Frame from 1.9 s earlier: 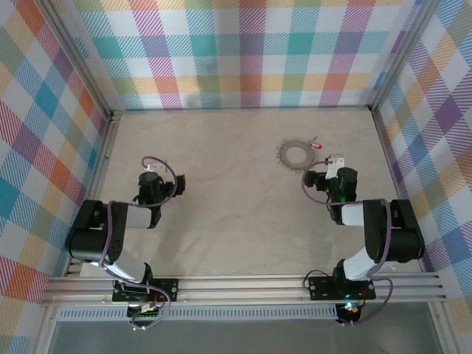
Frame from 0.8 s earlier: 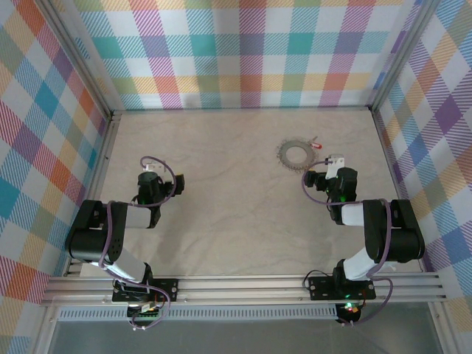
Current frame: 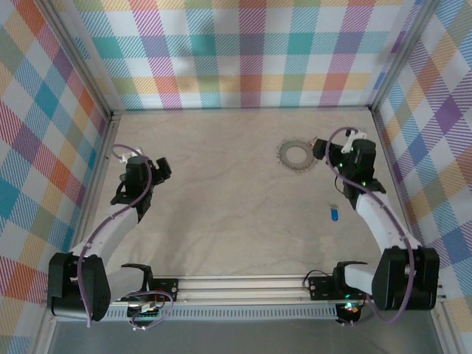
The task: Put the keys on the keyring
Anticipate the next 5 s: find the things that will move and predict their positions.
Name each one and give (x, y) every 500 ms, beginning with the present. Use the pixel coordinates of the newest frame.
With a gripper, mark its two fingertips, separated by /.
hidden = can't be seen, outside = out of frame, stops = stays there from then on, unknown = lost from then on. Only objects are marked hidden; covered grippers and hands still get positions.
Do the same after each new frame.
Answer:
metal keyring disc with red-tagged key: (297, 155) (297, 155) (297, 155) (297, 155) (297, 155) (296, 154) (296, 153) (294, 152) (289, 162) (283, 172) (278, 181)
robot's left gripper: (134, 172)/(159, 162) (142, 190)/(168, 181) (183, 194)/(208, 200) (187, 193)/(211, 201) (189, 193)/(213, 201) (190, 193)/(213, 201) (191, 193)/(215, 201) (191, 193)/(215, 202) (192, 193)/(215, 202) (192, 187)/(215, 198) (201, 188)/(222, 203)
robot's right gripper: (320, 142)/(344, 148) (299, 155)/(308, 159) (291, 160)/(295, 161) (291, 164)/(295, 166) (290, 165)/(294, 167) (290, 166)/(291, 166) (288, 163)/(290, 164) (287, 160)/(289, 161) (288, 159)/(288, 159) (287, 165)/(287, 165) (274, 202)/(274, 202)

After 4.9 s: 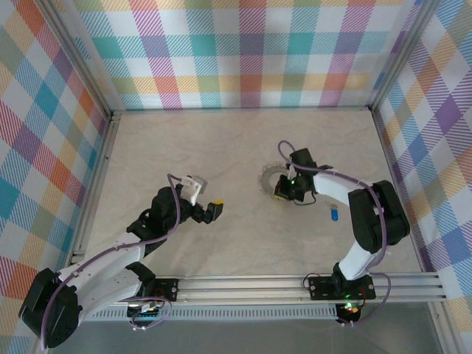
metal keyring disc with red-tagged key: (279, 180) (274, 184) (275, 182) (273, 181) (275, 179) (271, 188) (263, 207) (257, 209) (254, 210) (251, 211) (249, 212)
robot's left gripper: (199, 186)/(221, 200) (198, 190)/(219, 205) (197, 190)/(219, 205) (197, 190)/(219, 205) (207, 192)/(224, 211) (229, 197)/(239, 217) (242, 195)/(249, 215) (245, 197)/(250, 210) (249, 201)/(251, 208) (249, 199)/(251, 205) (248, 201)/(248, 201)
robot's right gripper: (277, 194)/(277, 194) (272, 202)/(274, 203) (272, 198)/(274, 199) (271, 196)/(273, 197) (273, 194)/(274, 194) (272, 196)/(272, 196) (269, 192)/(269, 193) (261, 197)/(261, 197) (253, 200)/(253, 200) (250, 201)/(250, 201) (248, 199)/(251, 206)

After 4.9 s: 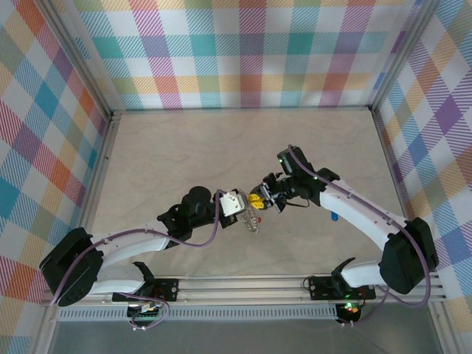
metal keyring disc with red-tagged key: (249, 212) (250, 212) (251, 213) (253, 219) (251, 219) (251, 217) (246, 217) (246, 218) (244, 219) stops
robot's left gripper: (248, 202)/(248, 202) (248, 200)/(248, 200) (247, 202)/(247, 202) (249, 205)/(249, 205) (250, 206)/(250, 206) (247, 201)/(248, 212) (238, 204)/(239, 214) (240, 203)/(241, 212) (244, 204)/(244, 208) (241, 204)/(241, 205) (242, 207)/(242, 207)
robot's right gripper: (249, 200)/(250, 202) (259, 191)/(265, 196) (262, 213)/(263, 206) (257, 209)/(257, 203) (255, 209)/(254, 204) (252, 207)/(252, 207) (247, 205)/(247, 205) (247, 208)/(247, 208) stops

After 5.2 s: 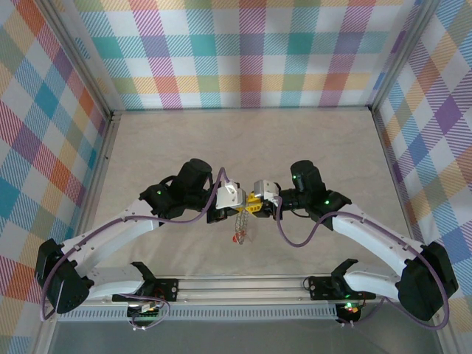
robot's left gripper: (242, 207)/(242, 207) (244, 204)/(244, 205) (242, 204)/(243, 209) (239, 203)/(240, 211) (242, 209)/(242, 209) (238, 208)/(238, 209) (238, 208)/(238, 209) (237, 204)/(237, 210) (226, 203)/(228, 217) (234, 202)/(236, 211) (236, 207)/(236, 207)
robot's right gripper: (246, 209)/(246, 203) (246, 208)/(246, 204) (245, 207)/(245, 207) (245, 207)/(245, 207) (244, 211)/(244, 209) (243, 216)/(242, 207) (240, 214)/(240, 207) stops

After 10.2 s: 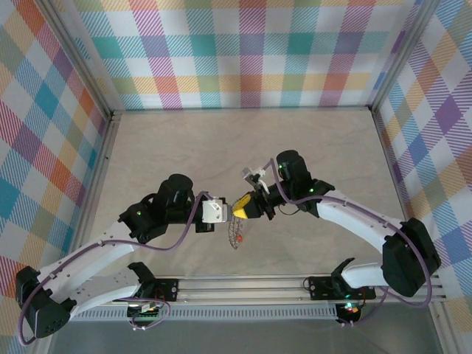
metal keyring disc with red-tagged key: (236, 224) (236, 223) (235, 221) (238, 222) (239, 223) (236, 215) (236, 205) (239, 204) (240, 205) (244, 214) (241, 219)
robot's left gripper: (233, 212)/(233, 212) (233, 211)/(233, 212) (233, 209)/(233, 209) (235, 211)/(235, 211) (237, 212)/(237, 212) (235, 205)/(235, 205) (235, 192)/(235, 192) (237, 192)/(237, 192) (239, 197)/(239, 197) (239, 199)/(239, 199) (238, 206)/(238, 206)
robot's right gripper: (235, 214)/(235, 214) (237, 214)/(236, 212) (245, 216)/(243, 209) (246, 215)/(245, 204) (242, 217)/(241, 211) (237, 205)/(237, 205) (237, 189)/(239, 185) (241, 187)/(241, 187) (248, 197)/(253, 186) (251, 209)/(254, 198) (245, 208)/(247, 198)

